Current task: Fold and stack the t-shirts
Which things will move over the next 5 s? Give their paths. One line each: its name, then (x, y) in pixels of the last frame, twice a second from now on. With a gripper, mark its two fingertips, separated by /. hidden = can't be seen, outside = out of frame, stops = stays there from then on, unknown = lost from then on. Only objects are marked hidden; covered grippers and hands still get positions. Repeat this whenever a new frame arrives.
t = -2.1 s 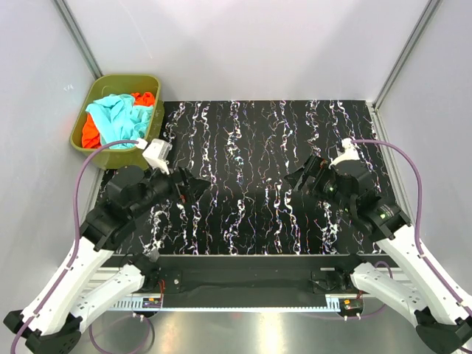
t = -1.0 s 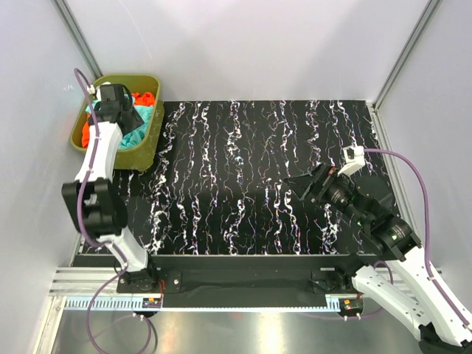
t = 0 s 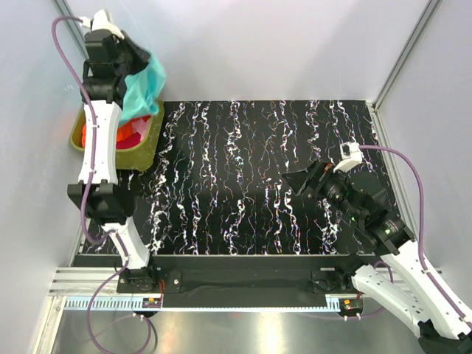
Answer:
turquoise t-shirt: (138, 90) (181, 89) (218, 192) (218, 192) (218, 192) (216, 190) (232, 189) (317, 190) (276, 190) (254, 173) (242, 161)
robot's left gripper: (146, 51)/(146, 51) (166, 26)/(166, 26) (223, 174)/(223, 174) (215, 178)/(215, 178) (203, 189)/(213, 187) (201, 225)/(217, 224) (229, 217)/(229, 217) (242, 186)/(242, 186) (205, 184)/(205, 184) (190, 195)/(190, 195) (191, 177)/(191, 177)
robot's right gripper: (283, 174)/(301, 176) (288, 176)/(306, 178) (296, 184)/(315, 195) (272, 189)/(286, 198) (264, 196)/(278, 203) (271, 199)/(271, 199) (313, 162)/(313, 162) (413, 130)/(413, 130) (308, 106)/(308, 106) (280, 83)/(280, 83) (279, 97)/(293, 100)

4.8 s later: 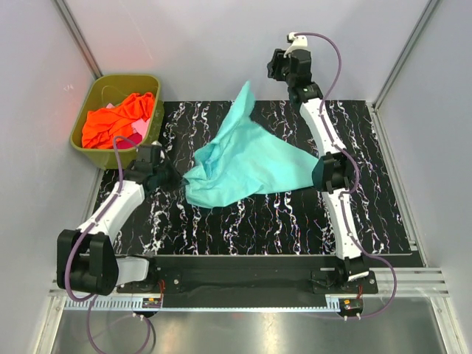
turquoise t-shirt: (242, 160) (243, 161) (243, 161) (244, 163) (254, 174) (276, 188) (270, 185) stops
robot's left gripper: (188, 182)/(188, 182) (193, 176)/(193, 176) (194, 176)/(194, 176) (194, 175)/(194, 175) (184, 164)/(184, 164) (195, 166)/(195, 166) (196, 150)/(205, 146) (206, 185)/(217, 180) (212, 177)/(214, 176) (194, 177)/(201, 174) (202, 187)/(208, 185)
robot's right gripper: (268, 66)/(279, 66) (304, 133)/(317, 142) (302, 178)/(313, 188) (306, 183)/(306, 183) (343, 153)/(343, 153) (331, 139)/(331, 139) (316, 143)/(324, 147) (313, 168)/(320, 172) (310, 170)/(317, 174) stops

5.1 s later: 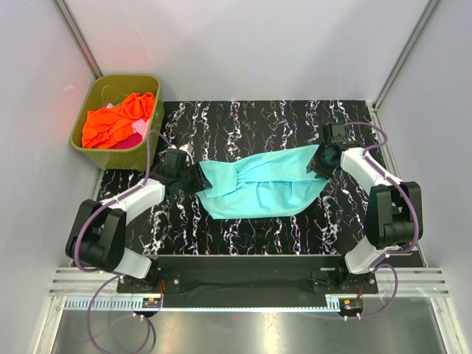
turquoise t-shirt: (266, 184) (266, 184) (266, 184) (266, 183) (265, 183) (265, 186) (266, 193) (271, 198) stops
robot's left gripper: (205, 187)/(210, 185) (203, 194)/(211, 191) (206, 196)/(211, 195) (210, 182)/(210, 182) (209, 178)/(209, 178) (197, 165)/(197, 165) (193, 165)/(193, 165) (197, 177)/(197, 177) (203, 200)/(203, 200) (206, 189)/(206, 189) (207, 187)/(207, 187)
robot's right gripper: (308, 172)/(315, 176) (309, 172)/(316, 176) (309, 172)/(316, 176) (321, 174)/(328, 181) (325, 177)/(329, 181) (342, 169)/(342, 169) (346, 177)/(346, 177) (345, 189)/(345, 189) (337, 194)/(345, 201) (333, 203)/(339, 213) (330, 214)/(333, 227)

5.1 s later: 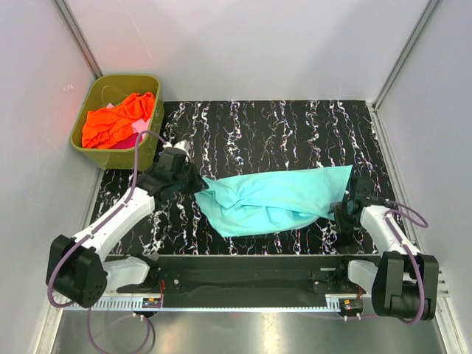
turquoise t-shirt: (273, 200) (273, 166) (272, 154) (267, 172) (263, 163) (266, 114) (262, 162) stops
robot's left gripper: (207, 186)/(207, 186) (193, 113)/(193, 113) (184, 126)/(184, 126) (178, 145)/(178, 145) (189, 103)/(189, 103) (173, 103)/(173, 103) (198, 208)/(198, 208) (201, 202)/(201, 202) (198, 199)/(198, 199) stops
robot's right gripper: (330, 213)/(334, 226) (363, 139)/(363, 139) (371, 136)/(371, 136) (362, 161)/(362, 161) (353, 111)/(353, 111) (370, 107)/(370, 107) (332, 198)/(333, 198) (331, 199)/(338, 209) (333, 211)/(335, 214) (337, 195)/(342, 202) (332, 191)/(337, 198)

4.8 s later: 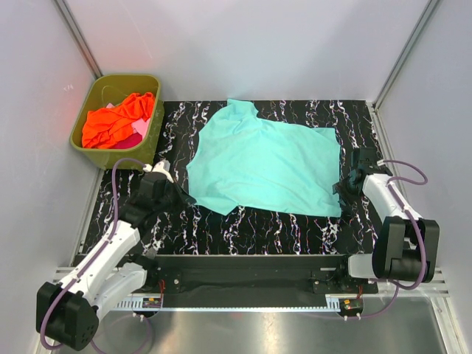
turquoise t-shirt: (262, 163) (262, 162) (261, 160) (261, 161) (261, 161) (261, 161) (262, 161) (264, 158) (274, 163) (263, 189) (257, 158)
robot's left gripper: (194, 200)/(194, 200) (194, 200)/(194, 200) (191, 202)/(191, 202) (194, 204)/(194, 204) (194, 204)/(194, 204) (194, 204)/(194, 204) (195, 204)/(195, 204) (195, 197)/(195, 197) (171, 129)/(171, 129) (140, 102)/(140, 102) (160, 67)/(160, 67)
robot's right gripper: (335, 194)/(339, 200) (333, 191)/(334, 193) (336, 180)/(342, 185) (335, 203)/(337, 208) (332, 214)/(334, 220) (336, 213)/(338, 219) (337, 210)/(339, 215) (341, 206)/(341, 206) (401, 137)/(401, 137) (389, 131)/(389, 131) (383, 93)/(383, 93)

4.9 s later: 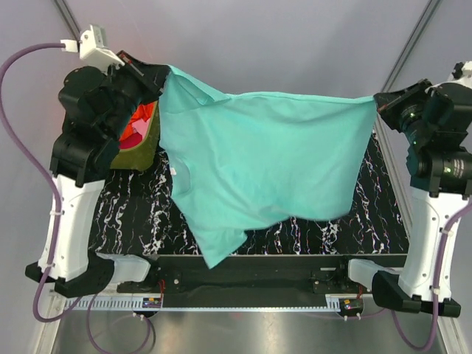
turquoise t-shirt: (260, 159) (240, 155) (246, 203) (248, 204) (251, 198) (256, 185) (258, 182) (258, 186) (258, 190) stops
robot's left gripper: (165, 65)/(165, 65) (101, 130)/(101, 130) (82, 106)/(82, 106) (184, 122)/(184, 122) (200, 127)/(200, 127) (199, 108)/(199, 108) (197, 126)/(197, 126) (193, 147)/(193, 147) (196, 165)/(196, 165) (196, 173)/(196, 173) (202, 181)/(202, 181)
robot's right gripper: (378, 95)/(378, 95) (404, 153)/(404, 153) (404, 139)/(404, 139) (338, 151)/(338, 151) (320, 139)/(320, 139) (325, 125)/(325, 125) (327, 132)/(327, 132) (327, 142)/(327, 142) (329, 148)/(329, 148) (330, 153)/(330, 153) (330, 155)/(330, 156)

